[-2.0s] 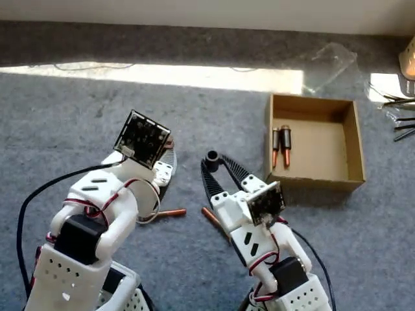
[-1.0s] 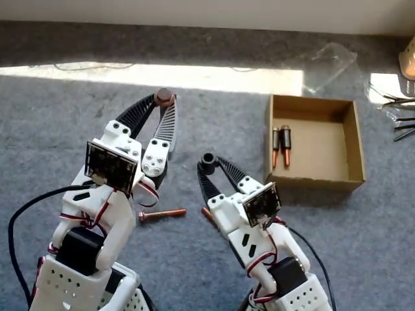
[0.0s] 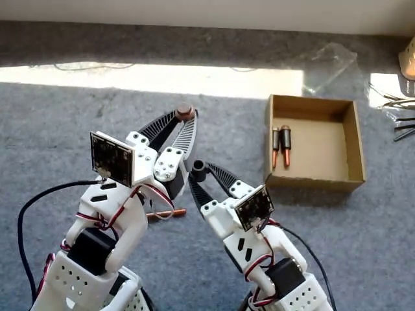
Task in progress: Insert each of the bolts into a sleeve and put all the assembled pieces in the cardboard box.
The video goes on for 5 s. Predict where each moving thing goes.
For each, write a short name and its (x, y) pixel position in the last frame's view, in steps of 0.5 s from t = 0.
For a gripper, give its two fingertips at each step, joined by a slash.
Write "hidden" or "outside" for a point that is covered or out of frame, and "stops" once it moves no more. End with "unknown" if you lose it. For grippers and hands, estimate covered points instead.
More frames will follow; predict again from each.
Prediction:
copper bolt: (185, 119) (191, 138) (198, 144) (199, 147) (198, 149) (199, 153) (200, 156) (200, 159) (199, 166) stops
left gripper: (178, 113)/(195, 113) (184, 130)/(202, 131) (191, 136)/(208, 139) (192, 138)/(209, 141) (191, 141)/(207, 144) (192, 146)/(208, 148) (193, 150)/(209, 152) (194, 152)/(209, 155) (193, 154)/(215, 159) (191, 153)/(217, 161) (192, 153)/(223, 166)

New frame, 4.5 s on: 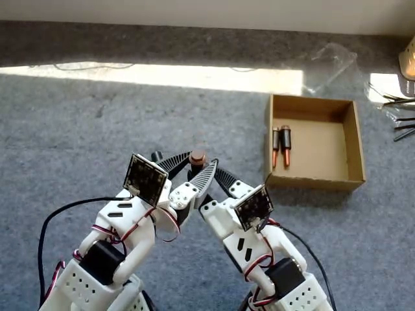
copper bolt: (198, 166) (198, 166) (198, 173) (198, 173) (207, 169) (232, 159) (262, 149) (291, 140) (307, 136) (303, 141) (298, 145)
black sleeve: (198, 168) (198, 169) (198, 172) (198, 172) (207, 168) (232, 158) (262, 149) (292, 139) (308, 134) (303, 136) (299, 138)
left gripper: (191, 153)/(217, 161) (192, 153)/(223, 166) (184, 142)/(214, 155) (165, 134)/(191, 142) (131, 127)/(147, 128) (118, 130)/(129, 129) (119, 135)/(127, 134) (121, 140)/(126, 139) (122, 143)/(125, 143) stops
right gripper: (189, 172)/(207, 165) (189, 172)/(207, 165) (189, 173)/(207, 165) (189, 173)/(207, 165) (198, 168)/(216, 161) (224, 156)/(241, 153) (253, 149)/(270, 146) (283, 141)/(300, 138) (299, 137)/(316, 135) (295, 138)/(311, 137) (291, 139)/(306, 138)

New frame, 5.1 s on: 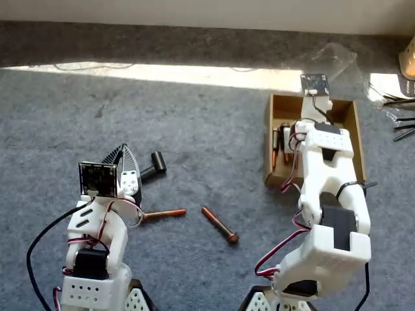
left gripper: (122, 144)/(125, 144) (122, 144)/(126, 144) (120, 144)/(123, 144) (104, 155)/(108, 154) (84, 167)/(90, 166) (64, 179)/(72, 176) (50, 185)/(58, 182) (54, 186)/(62, 183) stops
right gripper: (290, 139)/(305, 139) (290, 140)/(307, 139) (287, 136)/(304, 134) (262, 139)/(279, 135) (232, 144)/(249, 137) (203, 149)/(220, 140) (181, 150)/(197, 140) (161, 138)/(178, 130) (157, 152)/(174, 145) (152, 159)/(169, 152) (149, 163)/(167, 158)

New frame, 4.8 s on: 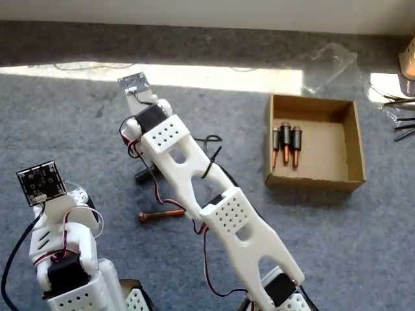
black sleeve: (159, 162) (159, 163) (160, 163) (189, 149) (214, 146) hidden hidden hidden hidden hidden (264, 159)
left gripper: (54, 186)/(62, 183) (56, 185)/(64, 182) (58, 185)/(65, 181) (58, 185)/(66, 181) (58, 185)/(66, 181) (58, 185)/(66, 181) (58, 185)/(66, 181) (58, 185)/(66, 181) (60, 184)/(68, 181) (73, 183)/(81, 181) (80, 183)/(88, 181)
right gripper: (148, 163)/(167, 157) (151, 164)/(166, 159) (153, 164)/(166, 160) (183, 150)/(196, 146) (211, 150)/(224, 145) (230, 161)/(243, 155) (231, 161)/(244, 155) (238, 149)/(251, 143) (252, 134)/(266, 128) (261, 136)/(277, 129) (254, 163)/(272, 155)

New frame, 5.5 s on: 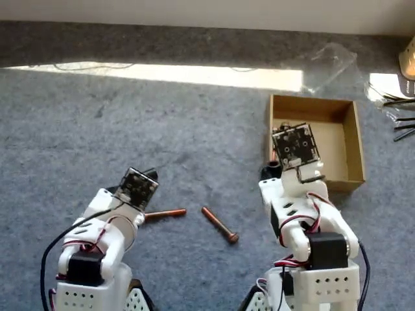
black sleeve: (274, 170) (281, 183) (301, 187) (315, 190) (322, 192) (329, 195) (362, 217) (370, 223) stops
left gripper: (126, 186)/(132, 189) (156, 190)/(161, 194) (175, 202)/(177, 207) (192, 195)/(192, 205) (204, 196)/(200, 212) (216, 197)/(208, 219) (217, 194)/(208, 217) (222, 201)/(212, 221) (226, 209)/(215, 226) (229, 220)/(219, 232) (229, 226)/(221, 235)
right gripper: (264, 170)/(283, 167) (271, 183)/(290, 179) (290, 184)/(309, 185) (305, 186)/(324, 189) (312, 188)/(330, 192) (319, 190)/(337, 195) (353, 211)/(369, 221) (362, 216)/(377, 227) stops

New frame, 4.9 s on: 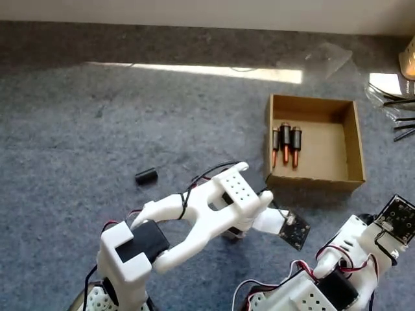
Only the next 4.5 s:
black sleeve: (370, 222) (370, 222) (370, 222) (369, 222) (363, 216) (338, 203) (297, 191) (267, 185) (248, 183) (229, 181)
copper bolt: (220, 225) hidden hidden hidden hidden (150, 144) (141, 150) (133, 152) (130, 152) (127, 151)
left gripper: (230, 225)/(221, 235) (229, 226)/(222, 234) (229, 221)/(225, 228) (223, 198)/(224, 206) (184, 156)/(191, 162) (156, 139)/(164, 144) (140, 140)/(148, 143) (132, 143)/(141, 145) (128, 142)/(137, 145) (125, 142)/(134, 144)
right gripper: (361, 215)/(377, 226) (361, 215)/(377, 226) (361, 215)/(377, 226) (361, 215)/(377, 226) (354, 209)/(370, 219) (328, 198)/(346, 204) (288, 189)/(306, 189) (258, 185)/(276, 181) (239, 184)/(257, 179) (220, 182)/(238, 176)

